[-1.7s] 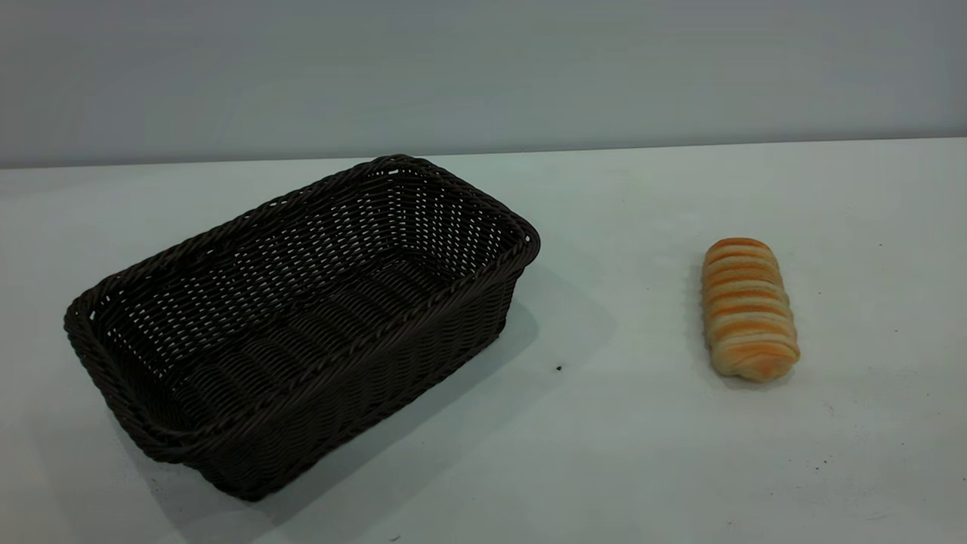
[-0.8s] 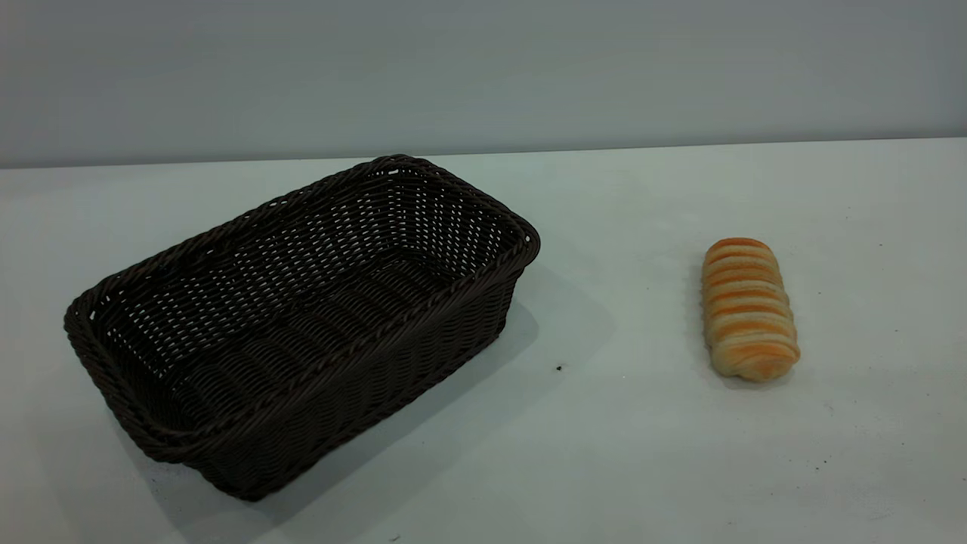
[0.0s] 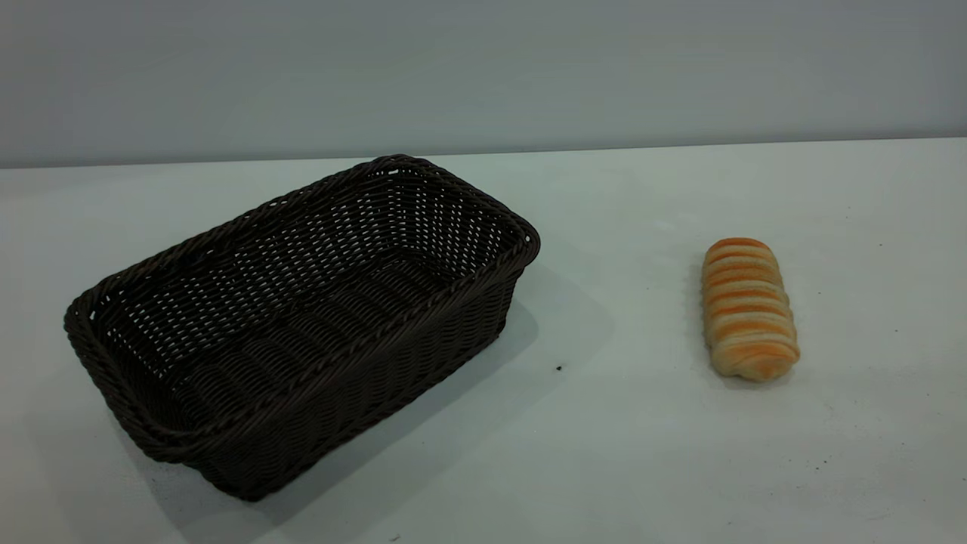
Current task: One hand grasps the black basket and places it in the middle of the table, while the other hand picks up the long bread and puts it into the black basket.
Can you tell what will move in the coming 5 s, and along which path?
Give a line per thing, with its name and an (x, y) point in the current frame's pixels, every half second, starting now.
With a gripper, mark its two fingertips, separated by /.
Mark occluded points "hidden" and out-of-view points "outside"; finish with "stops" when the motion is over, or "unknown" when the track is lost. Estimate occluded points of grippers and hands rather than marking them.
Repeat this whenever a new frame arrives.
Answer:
black wicker basket: (304, 322) (304, 322) (304, 322) (304, 322) (304, 322) (305, 321) (322, 312) (376, 292) (426, 298) stops
robot's left gripper: outside outside outside outside/(31, 241) (54, 326)/(133, 296) (74, 394)/(150, 359) (155, 439)/(201, 414) (200, 321)/(219, 314) (263, 307)/(279, 305) (256, 329)/(289, 324) (221, 253)/(260, 251)

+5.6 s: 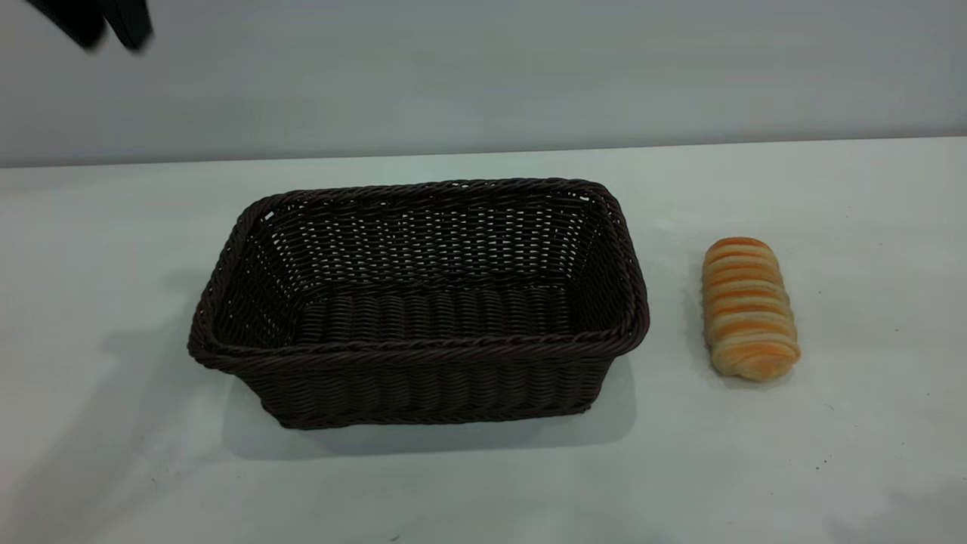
long ridged bread: (749, 308) (749, 308) (749, 308) (748, 308) (689, 147) (570, 254) (524, 314) stops
robot's left gripper: (96, 28)/(144, 29) outside outside stops
robot's right gripper: outside (806, 200)/(853, 197) (752, 304)/(793, 295) (763, 331)/(771, 329) (721, 146)/(725, 146) (499, 152)/(527, 146) (648, 140)/(685, 133) outside outside outside outside

